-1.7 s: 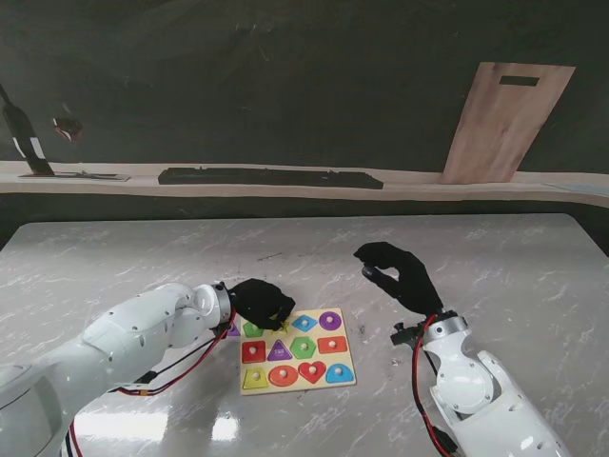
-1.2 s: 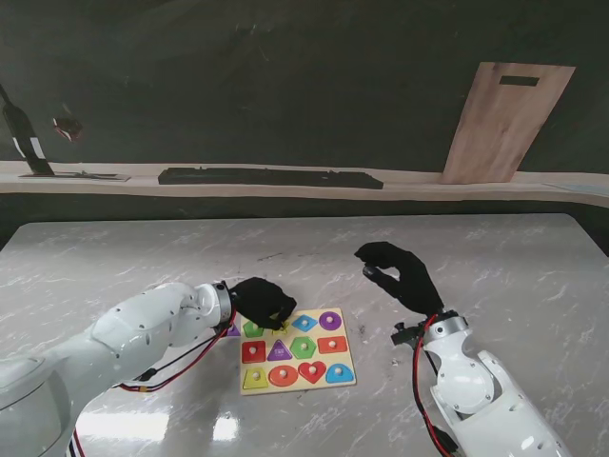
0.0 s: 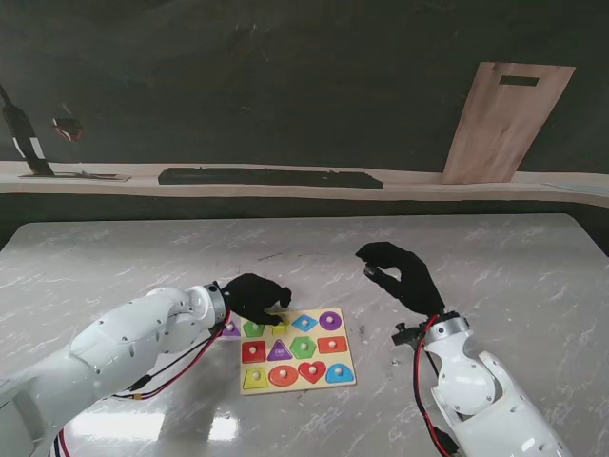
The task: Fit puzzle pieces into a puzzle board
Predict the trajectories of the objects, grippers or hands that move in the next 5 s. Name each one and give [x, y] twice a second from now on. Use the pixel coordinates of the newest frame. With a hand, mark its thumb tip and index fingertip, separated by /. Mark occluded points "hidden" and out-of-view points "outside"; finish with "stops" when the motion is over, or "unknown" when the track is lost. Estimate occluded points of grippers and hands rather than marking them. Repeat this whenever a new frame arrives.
purple triangle puzzle piece: [231, 329] [231, 329] [231, 329] [231, 329] [231, 329] [231, 329] [231, 329] [232, 329] [230, 328] [239, 328] [264, 337]
left robot hand: [281, 321]/[285, 306] [260, 321]/[261, 306] [238, 326]/[239, 311] [230, 329]/[232, 316] [230, 329]/[232, 319] [229, 329]/[231, 322] [230, 329]/[232, 323] [231, 328]/[234, 322] [228, 329]/[231, 323] [239, 328]/[243, 322] [263, 337]/[267, 330]

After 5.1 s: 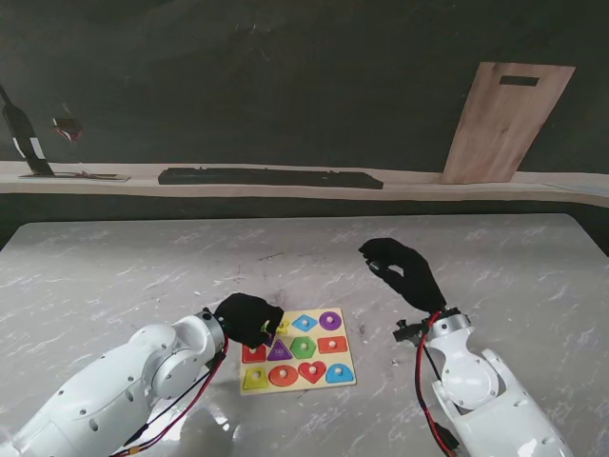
purple triangle puzzle piece: [267, 338] [274, 348] [278, 351] stops
left robot hand: [267, 338]/[271, 331] [274, 348]/[278, 341] [277, 352]/[281, 346] [277, 352]/[281, 346] [277, 352]/[281, 346] [277, 352]/[281, 345] [280, 350]/[283, 343] [283, 348]/[284, 340] [286, 348]/[284, 336] [288, 350]/[283, 335] [291, 351]/[282, 330]

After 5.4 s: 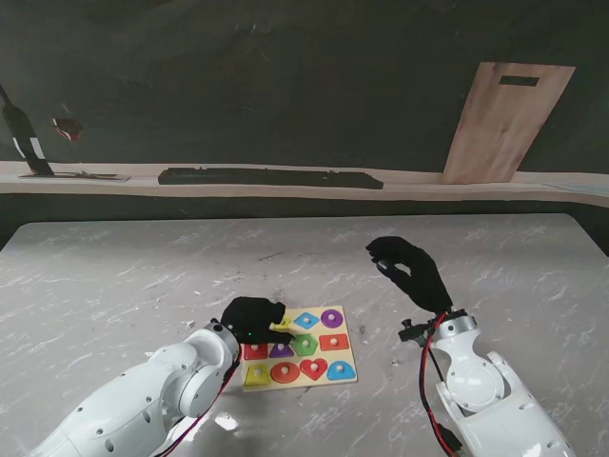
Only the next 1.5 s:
left robot hand: [292, 338]/[278, 322] [288, 300]/[277, 271] [279, 286]/[275, 251] [266, 286]/[270, 249]
right robot hand: [379, 264]/[366, 248] [373, 269]/[361, 252] [370, 280]/[359, 260] [369, 292]/[360, 260]

